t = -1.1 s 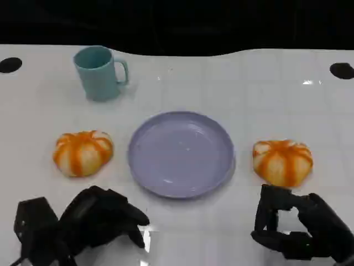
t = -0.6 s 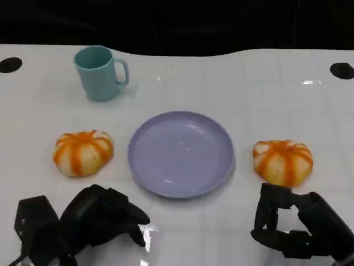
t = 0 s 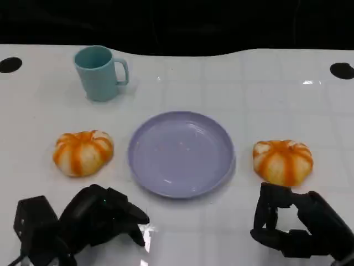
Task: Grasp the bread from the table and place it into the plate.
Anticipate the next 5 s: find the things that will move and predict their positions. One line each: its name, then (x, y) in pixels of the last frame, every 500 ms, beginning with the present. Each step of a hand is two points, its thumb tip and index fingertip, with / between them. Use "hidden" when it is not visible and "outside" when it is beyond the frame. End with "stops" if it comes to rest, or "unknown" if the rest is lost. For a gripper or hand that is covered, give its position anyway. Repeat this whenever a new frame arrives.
orange striped bread roll: (283, 162) (283, 162) (283, 162) (283, 162) (283, 162) (282, 160) (279, 152) (277, 145) (262, 130) (230, 126) (204, 138)
left robot hand: (144, 245)/(149, 221) (143, 244)/(148, 222) (145, 247)/(149, 224) (146, 247)/(150, 224) (146, 248)/(150, 226) (146, 250)/(151, 227) (147, 252)/(151, 229) stops
right robot hand: (251, 232)/(257, 228) (262, 216)/(244, 181) (273, 200)/(261, 139) (283, 197)/(266, 133) (282, 195)/(264, 136) (283, 189)/(268, 137) (279, 180)/(269, 136) (276, 171)/(270, 134) (261, 156)/(256, 120) (234, 152)/(224, 115) (212, 162)/(197, 125)

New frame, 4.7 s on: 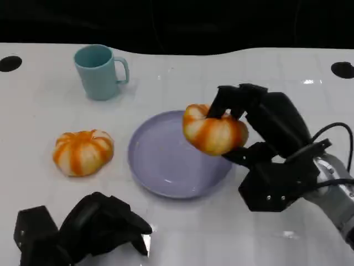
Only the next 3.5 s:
orange striped bread roll: (215, 130) (198, 143) (186, 154) (183, 164) (181, 171) stops
right robot hand: (222, 155)/(209, 117) (205, 166)/(190, 129) (194, 174)/(175, 136) (195, 176)/(175, 128) (206, 186)/(190, 136) (227, 209)/(219, 177) (248, 232)/(249, 217) (260, 246)/(267, 241)

